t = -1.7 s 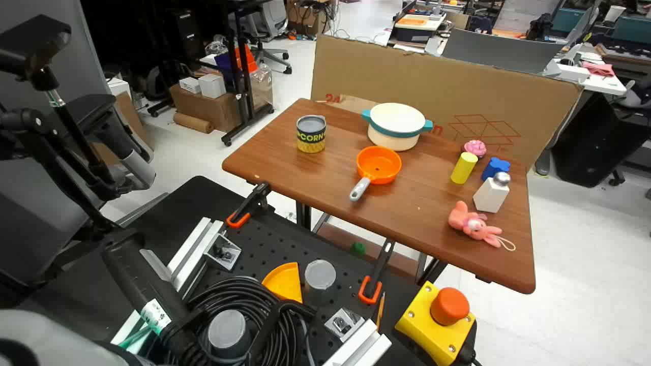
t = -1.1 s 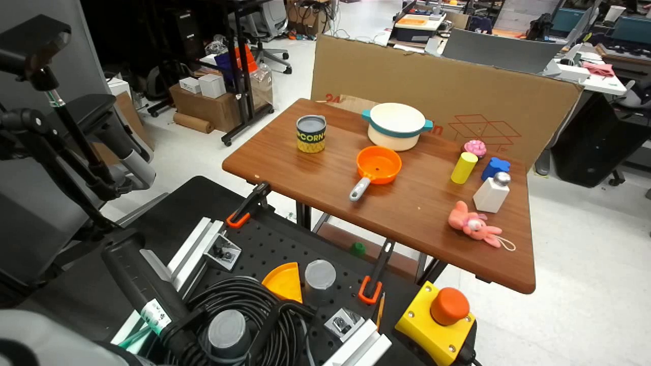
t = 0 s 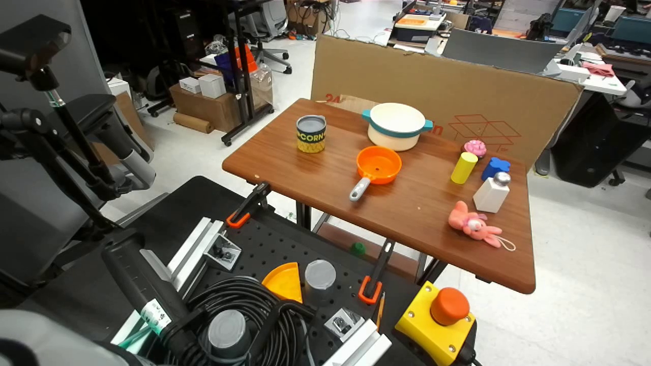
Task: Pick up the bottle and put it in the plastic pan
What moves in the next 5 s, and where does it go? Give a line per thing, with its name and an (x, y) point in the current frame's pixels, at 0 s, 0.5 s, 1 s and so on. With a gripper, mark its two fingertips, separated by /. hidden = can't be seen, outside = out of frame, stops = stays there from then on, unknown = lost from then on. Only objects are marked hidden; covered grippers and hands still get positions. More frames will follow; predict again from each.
gripper: outside outside outside outside outside outside outside outside outside outside/(551, 0) outside

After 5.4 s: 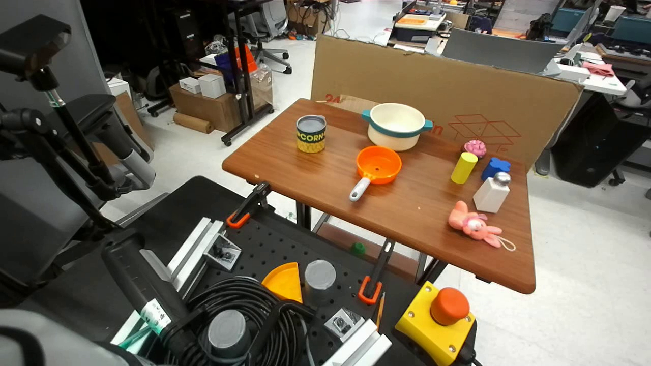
gripper: outside outside outside outside (621, 17)/(518, 13) (605, 57)/(511, 48) (597, 95)/(509, 82) (610, 139)/(520, 123) (617, 142)/(526, 124) (607, 125)/(524, 105) (636, 103)/(550, 92)

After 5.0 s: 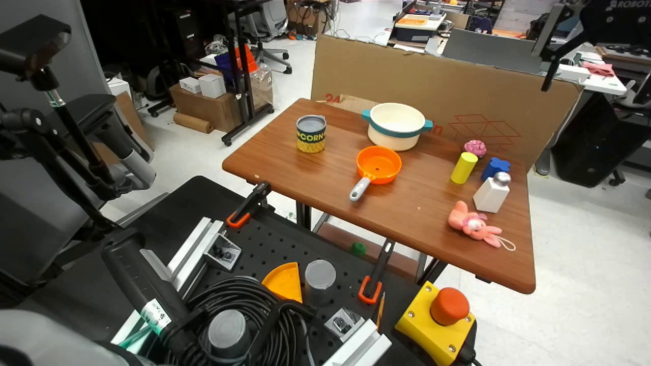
gripper: (636, 103)/(550, 92) (587, 110)/(514, 95) (577, 150)/(506, 131) (593, 167)/(520, 148) (608, 151)/(533, 135) (596, 156)/(525, 139) (600, 149)/(524, 134) (601, 150)/(525, 137) (602, 144)/(526, 132) (600, 165)/(525, 151) (594, 181)/(521, 166)

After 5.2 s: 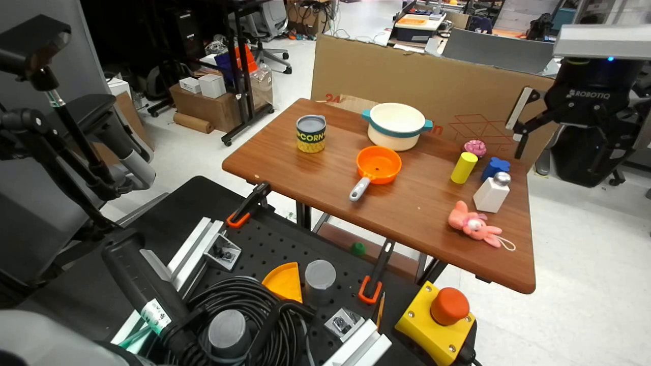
gripper: (593, 173)/(521, 160) (578, 153)/(510, 140) (577, 153)/(510, 140) (577, 153)/(510, 140) (577, 154)/(509, 141) (562, 160)/(500, 148) (552, 162)/(495, 153) (551, 162)/(495, 154) (540, 170)/(486, 166) (532, 180)/(479, 177) (530, 187)/(478, 184)

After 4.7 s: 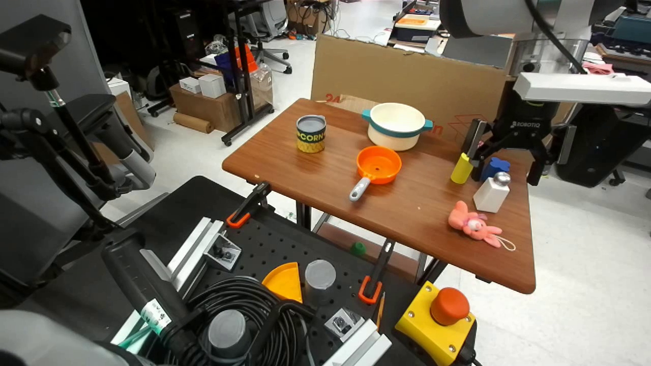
white bottle with silver cap: (491, 193) (491, 193) (491, 193) (493, 194) (490, 187) (483, 170) (472, 160) (463, 162) (456, 162) (449, 161) (435, 156)
gripper: (530, 184)/(478, 181) (529, 187)/(478, 184) (515, 192)/(488, 190) (510, 192)/(492, 191) (512, 186)/(493, 185) (506, 162)/(488, 163) (488, 156)/(471, 157) (479, 157)/(462, 159) (471, 157)/(455, 161) (464, 155)/(448, 159) (446, 152)/(429, 152)

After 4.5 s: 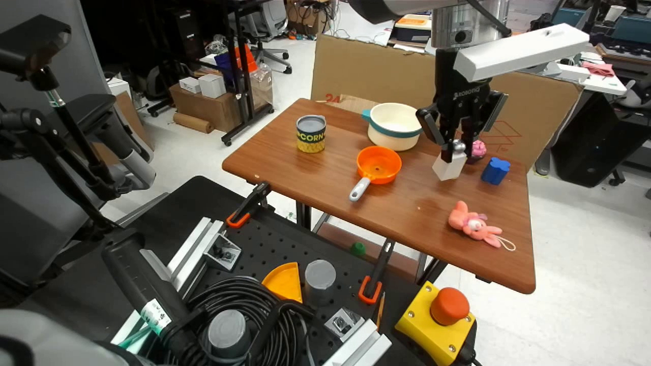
white bottle with silver cap: (450, 162) (436, 157) (423, 151) (404, 154) (398, 157) (394, 153) (389, 149) (388, 150) (392, 163) stops
gripper: (465, 155)/(449, 160) (447, 152)/(430, 153) (437, 150)/(420, 150) (415, 150)/(399, 152) (412, 154)/(396, 156) (409, 152)/(394, 154) (401, 144)/(386, 148) (401, 145)/(386, 148) (404, 156)/(389, 160) (406, 162)/(391, 166) (414, 157)/(385, 166)

